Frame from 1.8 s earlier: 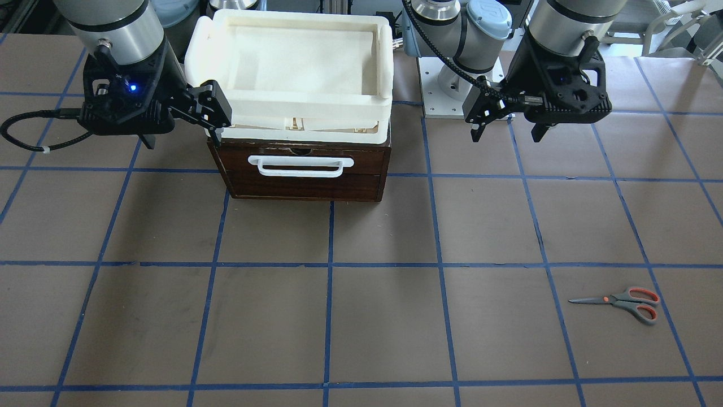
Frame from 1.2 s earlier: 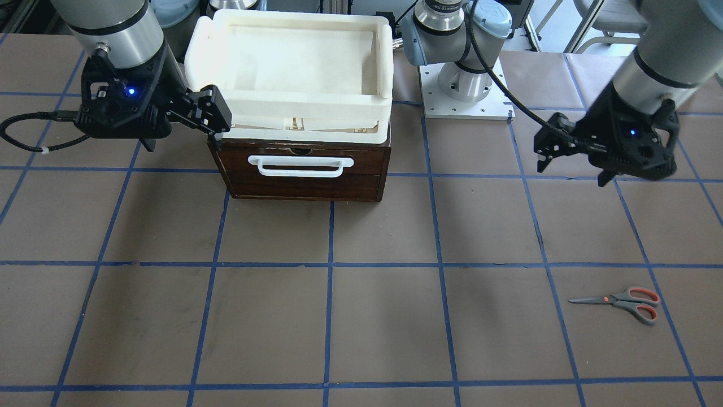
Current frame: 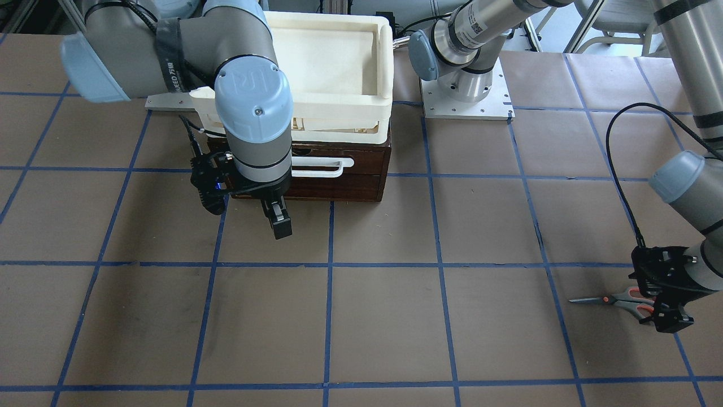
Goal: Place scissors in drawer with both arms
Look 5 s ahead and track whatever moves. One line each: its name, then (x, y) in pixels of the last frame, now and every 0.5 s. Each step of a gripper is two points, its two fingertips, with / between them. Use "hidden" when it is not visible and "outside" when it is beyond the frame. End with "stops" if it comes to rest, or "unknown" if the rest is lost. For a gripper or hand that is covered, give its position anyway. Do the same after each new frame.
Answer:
grey and orange scissors: (622, 302) (622, 302) (622, 302) (622, 302) (622, 302) (623, 300) (623, 297) (626, 294) (629, 291) (629, 285) (615, 257)
robot's left gripper: (642, 321)/(630, 279) (630, 319)/(629, 280) (628, 316)/(625, 277) (622, 313)/(616, 275) (621, 316)/(616, 279) (619, 314)/(614, 282) (616, 309)/(614, 287) (619, 306)/(616, 291) (627, 305)/(623, 289) (624, 294)/(622, 277) (611, 269)/(609, 251)
robot's right gripper: (276, 225)/(261, 182) (289, 222)/(282, 178) (302, 219)/(301, 176) (303, 213)/(303, 170) (300, 205)/(301, 162) (299, 201)/(300, 159) (300, 202)/(300, 160) (302, 203)/(302, 161) (302, 205)/(302, 163) (303, 209)/(303, 168) (309, 224)/(306, 182)

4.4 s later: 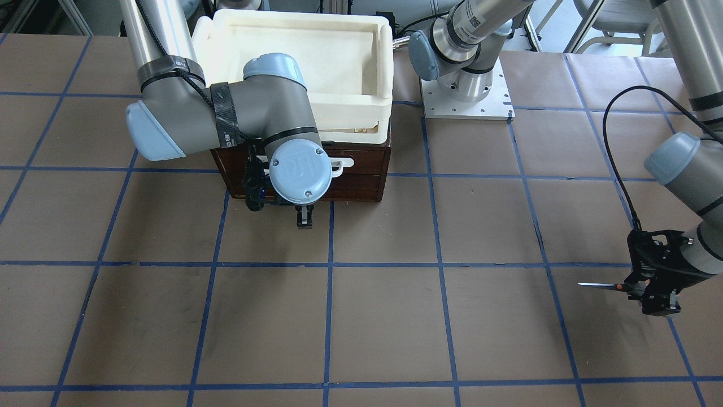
grey and orange scissors: (631, 289) (617, 261) (599, 235) (574, 211) (549, 190) (530, 177) (525, 173) (521, 170) stops
wooden drawer with white handle: (302, 156) (302, 160) (301, 164) (301, 168) (300, 174) (300, 180) (300, 183) (299, 187) (298, 190) (297, 194) (296, 196)
robot's left gripper: (626, 297)/(623, 280) (613, 272)/(611, 255) (591, 246)/(590, 228) (561, 215)/(559, 197) (531, 193)/(529, 175) (520, 184)/(517, 165) (510, 179)/(507, 161) stops
robot's right gripper: (303, 208)/(303, 166) (309, 222)/(306, 181) (312, 230)/(305, 189) (315, 238)/(306, 197) (318, 250)/(306, 209) (319, 261)/(307, 219) (319, 266)/(306, 224) (319, 277)/(306, 235) (315, 283)/(302, 240) (312, 287)/(299, 244) (311, 290)/(298, 247)

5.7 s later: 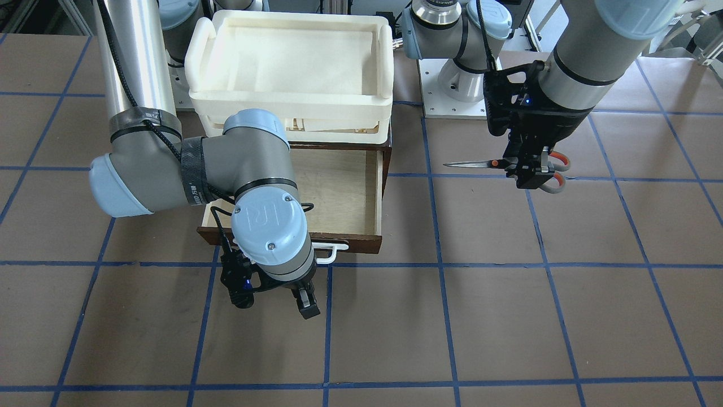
grey and orange scissors: (519, 170) (519, 170) (517, 169) (514, 167) (476, 165) (436, 163) (399, 168) (367, 180) (339, 190) (328, 192) (321, 194)
robot's left gripper: (510, 178)/(506, 160) (510, 179)/(506, 160) (509, 179)/(506, 160) (507, 178)/(504, 160) (463, 170)/(462, 152) (409, 170)/(409, 152) (369, 185)/(369, 168) (344, 194)/(344, 177) (330, 199)/(331, 182) (320, 200)/(321, 184) (313, 202)/(315, 186)
robot's right gripper: (306, 296)/(292, 253) (306, 297)/(292, 254) (306, 295)/(292, 251) (299, 280)/(280, 235) (262, 267)/(228, 228) (200, 248)/(152, 218) (173, 210)/(111, 191) (186, 179)/(121, 169) (203, 169)/(140, 163) stops

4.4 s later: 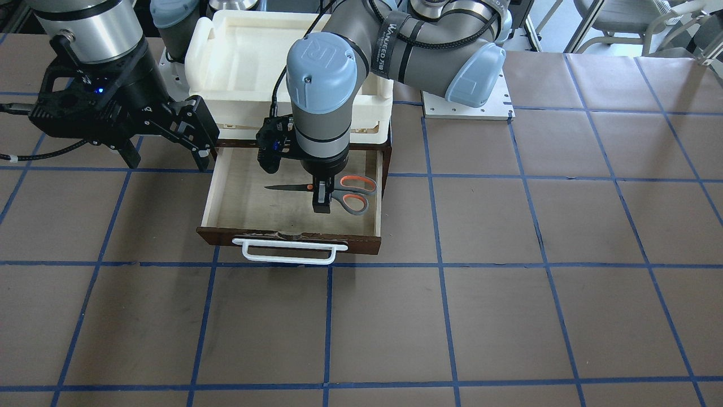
grey and orange scissors: (329, 192) (322, 194) (316, 196) (316, 203) stops
robot's left gripper: (321, 200)/(323, 183) (314, 201)/(316, 185) (311, 203)/(313, 187) (310, 210)/(312, 194) (312, 211)/(314, 195) (311, 214)/(315, 183) (317, 199)/(320, 159) (402, 176)/(379, 132) (497, 156)/(442, 129) (512, 129)/(458, 126) (510, 120)/(457, 123)
robot's right gripper: (205, 168)/(141, 164) (206, 166)/(142, 163) (206, 166)/(143, 163) (206, 162)/(143, 159) (208, 158)/(146, 154) (209, 156)/(148, 152) (209, 156)/(149, 152) (202, 154)/(141, 148) stops

